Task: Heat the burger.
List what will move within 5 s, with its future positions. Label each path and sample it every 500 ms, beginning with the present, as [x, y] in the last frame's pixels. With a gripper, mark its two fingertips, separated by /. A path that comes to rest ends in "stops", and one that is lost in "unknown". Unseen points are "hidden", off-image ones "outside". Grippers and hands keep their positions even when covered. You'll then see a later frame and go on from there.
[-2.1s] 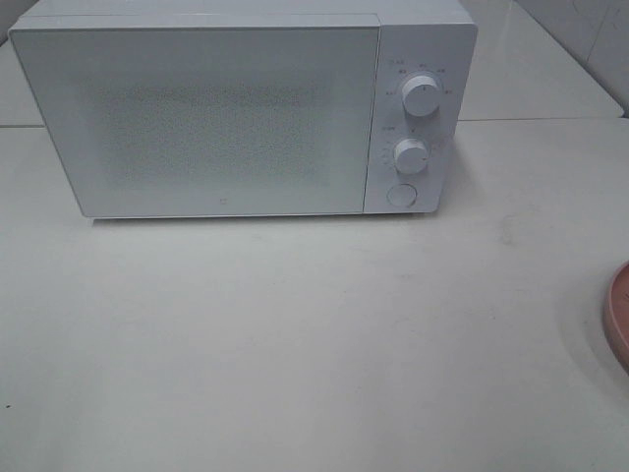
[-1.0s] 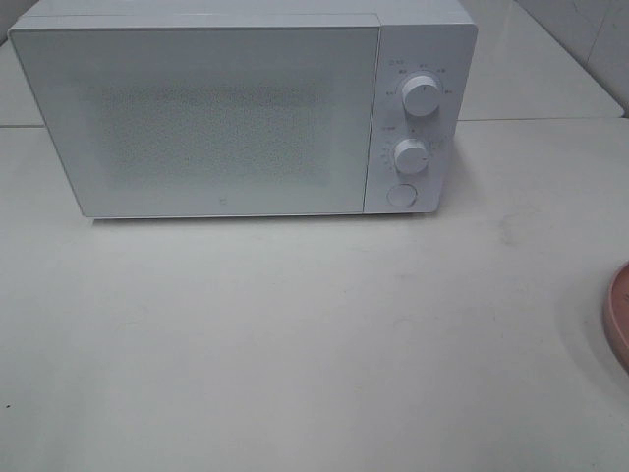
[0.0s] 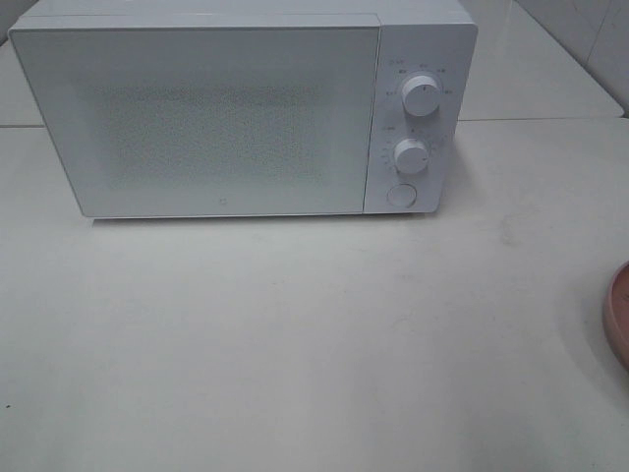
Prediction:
black robot gripper: outside outside outside outside [509, 183]/[519, 185] [450, 208]/[460, 210] [412, 218]/[422, 220] [416, 207]/[426, 211] [438, 202]/[442, 210] [446, 219]/[448, 229] [446, 245]/[448, 255]

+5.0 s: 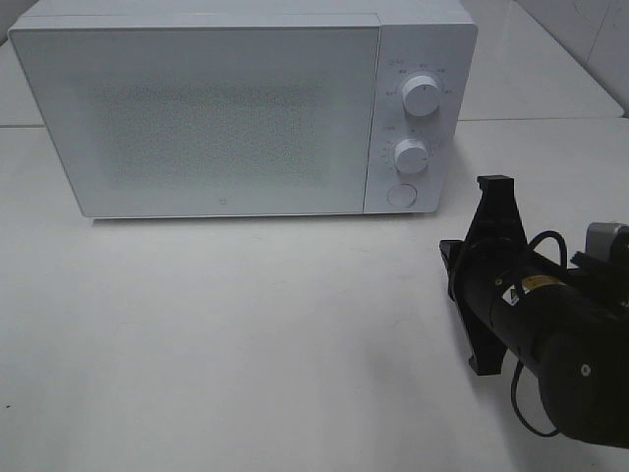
white microwave door: [208, 121] [208, 121] [208, 121] [208, 121] [208, 121] [208, 123] [207, 131] [205, 139] [148, 202] [111, 231] [111, 231]
black robot gripper: [446, 245]/[448, 255] [435, 216]/[437, 225] [404, 216]/[406, 224] [403, 208]/[405, 215] [401, 199]/[403, 207] [399, 193]/[401, 200] [397, 192]/[399, 199] [394, 192]/[396, 199] [394, 192]/[396, 199] [398, 191]/[400, 198] [398, 197]/[400, 204]

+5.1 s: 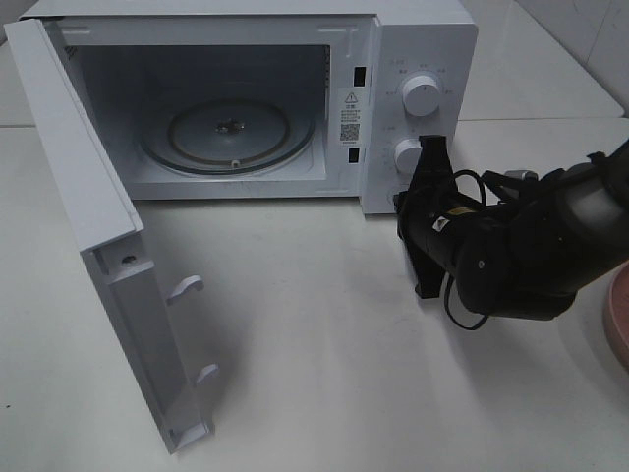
black robot gripper: [398, 198]/[400, 206] [380, 233]/[385, 240] [388, 270]/[427, 265] [404, 295]/[470, 281] [425, 313]/[513, 292] [460, 324]/[562, 298] [538, 310]/[621, 287] [574, 316]/[627, 295] [597, 337]/[627, 314] [589, 350]/[627, 326] [579, 363]/[627, 336]

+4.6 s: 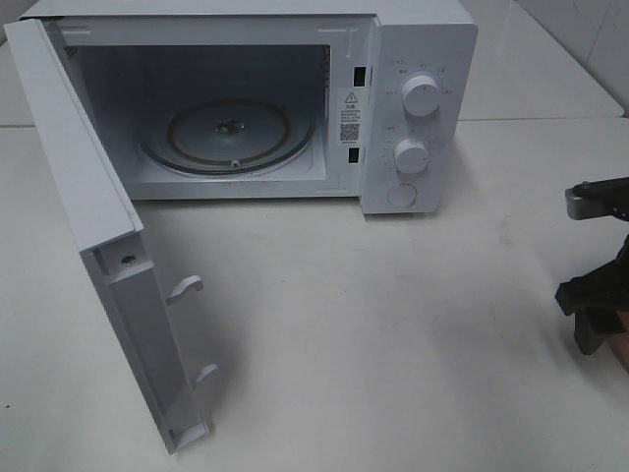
pink plate: [621, 317] [621, 317] [621, 317] [621, 317] hidden hidden hidden hidden hidden hidden [617, 293]
black robot gripper: [587, 353]/[627, 328] [577, 366]/[627, 338] [588, 367]/[627, 344] [599, 368]/[624, 350] [615, 367]/[626, 355] [622, 357]/[627, 347] [621, 339]/[627, 330] [618, 322]/[627, 314] [611, 314]/[621, 306] [597, 315]/[608, 305] [580, 320]/[590, 308]

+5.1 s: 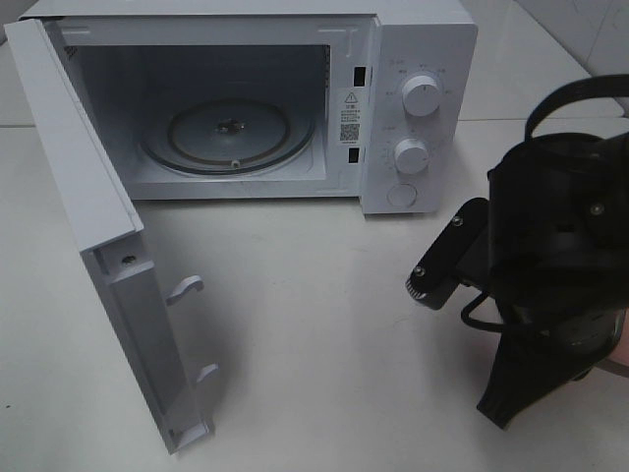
pink plate: [611, 293] [570, 279] [525, 267] [476, 260] [411, 249] [388, 233] [366, 217] [359, 212] [359, 212] [339, 212] [336, 202]
burger: hidden [564, 204] [514, 200] [456, 196] [379, 200] [353, 187] [328, 174] [316, 173] [314, 177] [298, 176] [301, 161]
black robot gripper: [576, 321]/[586, 309] [560, 317]/[567, 299] [539, 289]/[543, 265] [507, 253]/[507, 220] [452, 240]/[449, 207] [432, 219]/[428, 190] [413, 199]/[407, 172] [409, 187]/[404, 162] [414, 180]/[408, 157] [405, 176]/[400, 153] [410, 166]/[405, 144]

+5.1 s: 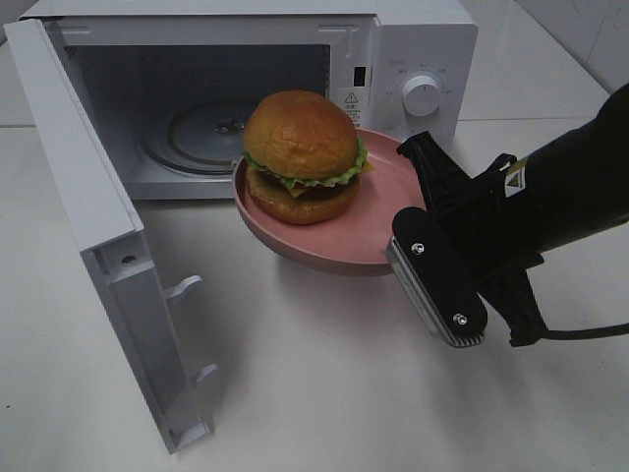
pink plate: [337, 200] [336, 211] [317, 206] [291, 199] [264, 195] [236, 175] [225, 152] [225, 136] [230, 134] [229, 140] [223, 143]
burger: [303, 157] [299, 174] [283, 169] [261, 163] [237, 161] [215, 140] [209, 116] [214, 101] [219, 99] [215, 103] [206, 106]
black robot gripper: [412, 164]/[407, 142] [404, 178]/[399, 155] [382, 175]/[377, 153] [352, 167]/[347, 145] [323, 159]/[317, 137] [303, 136]/[297, 114] [290, 115]/[285, 95] [280, 101]/[275, 81] [275, 99]/[270, 80] [270, 107]/[265, 81] [265, 117]/[260, 73]

